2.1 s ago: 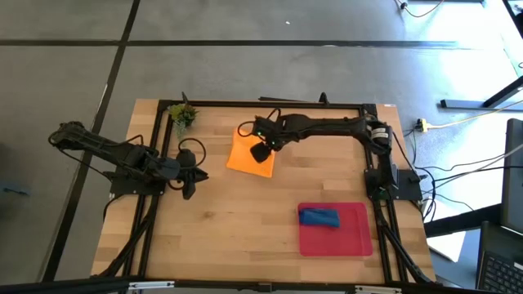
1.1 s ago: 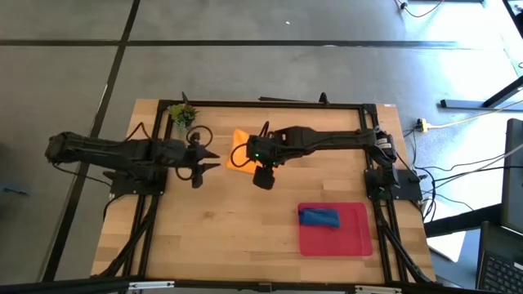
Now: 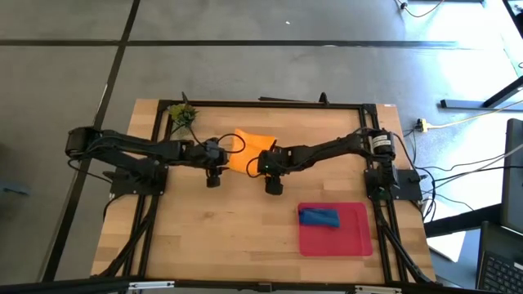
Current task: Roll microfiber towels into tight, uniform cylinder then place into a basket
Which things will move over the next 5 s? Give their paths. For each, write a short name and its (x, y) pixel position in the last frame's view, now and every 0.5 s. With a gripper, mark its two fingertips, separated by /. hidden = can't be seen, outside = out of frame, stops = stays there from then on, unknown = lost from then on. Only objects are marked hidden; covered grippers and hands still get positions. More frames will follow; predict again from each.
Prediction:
orange microfiber towel: (253, 153) (253, 153) (253, 154) (253, 154) (253, 154) (253, 156) (253, 158) (253, 159) stops
robot's left gripper: (229, 163)/(230, 168) (230, 163)/(231, 168) (233, 161)/(234, 167) (233, 162)/(233, 168) (233, 163)/(233, 168) (231, 165)/(232, 170) (229, 166)/(229, 171) (228, 176)/(228, 176) (237, 168)/(237, 168) (227, 176)/(227, 176) (230, 173)/(230, 173)
robot's right gripper: (265, 178)/(266, 167) (264, 176)/(265, 170) (264, 173)/(264, 172) (263, 173)/(263, 172) (262, 175)/(262, 174) (262, 174)/(262, 174) (262, 174)/(262, 174) (263, 180)/(263, 179) stops

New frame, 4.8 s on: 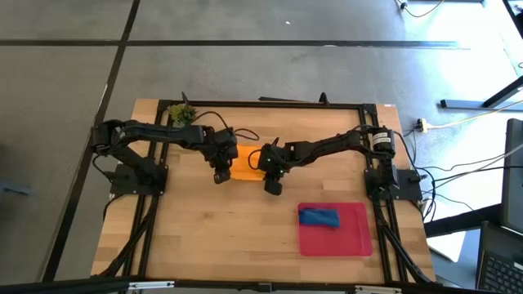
orange microfiber towel: (250, 163) (252, 163) (254, 161) (256, 161) (257, 159) (258, 157) (259, 155) (260, 153) (260, 153) (257, 161) (255, 164)
robot's left gripper: (230, 174)/(230, 174) (232, 171)/(232, 171) (240, 157)/(240, 157) (243, 152)/(243, 152) (242, 153)/(242, 153) (242, 157)/(242, 157) (239, 159)/(239, 159) (239, 159)/(239, 159) (240, 162)/(240, 162) (238, 169)/(238, 169) (239, 176)/(239, 176)
robot's right gripper: (265, 179)/(265, 179) (265, 180)/(265, 180) (265, 180)/(265, 180) (265, 180)/(265, 180) (265, 180)/(265, 179) (262, 177)/(262, 177) (268, 165)/(268, 164) (271, 161)/(271, 161) (272, 154)/(273, 154) (269, 165)/(269, 165) (267, 165)/(267, 165)

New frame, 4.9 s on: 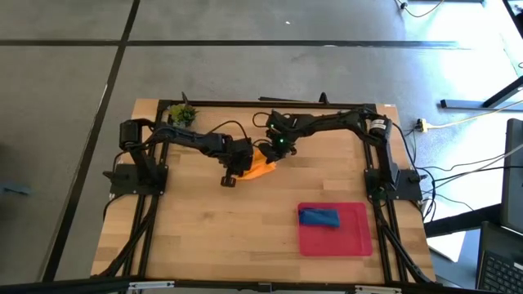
robot's left gripper: (239, 176)/(239, 176) (234, 171)/(234, 171) (232, 167)/(232, 170) (230, 163)/(230, 167) (232, 162)/(232, 167) (234, 163)/(234, 168) (233, 165)/(233, 167) (237, 161)/(237, 166) (234, 171)/(234, 176) (230, 169)/(230, 175) (229, 173)/(229, 178)

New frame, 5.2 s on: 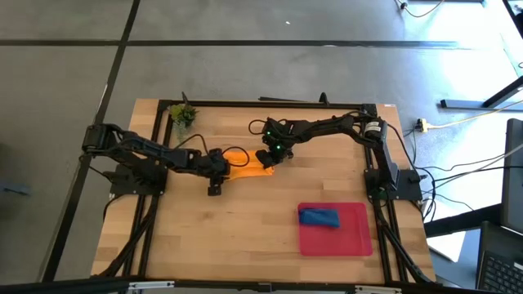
robot's left gripper: (229, 174)/(229, 179) (228, 174)/(228, 177) (228, 183)/(228, 184) (229, 183)/(229, 183) (230, 182)/(230, 182) (230, 182)/(230, 182) (229, 187)/(229, 187) (234, 181)/(234, 181) (226, 181)/(226, 181) (226, 176)/(226, 176) (226, 176)/(226, 176)

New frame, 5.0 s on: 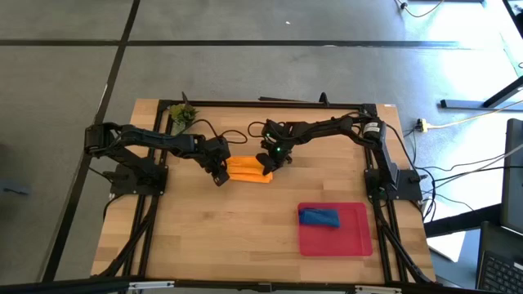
robot's right gripper: (263, 175)/(265, 174) (261, 172)/(266, 171) (260, 160)/(264, 158) (261, 171)/(262, 164) (253, 178)/(253, 171) (254, 169)/(254, 162) (252, 166)/(252, 159) (254, 175)/(253, 168) (254, 175)/(253, 169) (254, 175)/(253, 169) (249, 174)/(249, 170)

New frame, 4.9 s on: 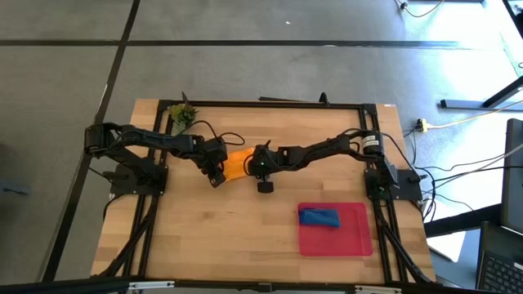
robot's left gripper: (222, 179)/(222, 179) (222, 179)/(222, 179) (222, 179)/(222, 179) (221, 179)/(221, 179) (221, 177)/(221, 177) (221, 180)/(221, 180) (223, 179)/(223, 179) (224, 178)/(224, 178) (223, 177)/(223, 177) (223, 174)/(223, 174) (221, 161)/(221, 161)
robot's right gripper: (251, 174)/(251, 171) (248, 174)/(248, 170) (247, 175)/(247, 171) (253, 183)/(253, 183) (254, 179)/(254, 179) (253, 175)/(253, 175) (253, 165)/(253, 165) (253, 156)/(253, 157) (253, 162)/(253, 162) stops

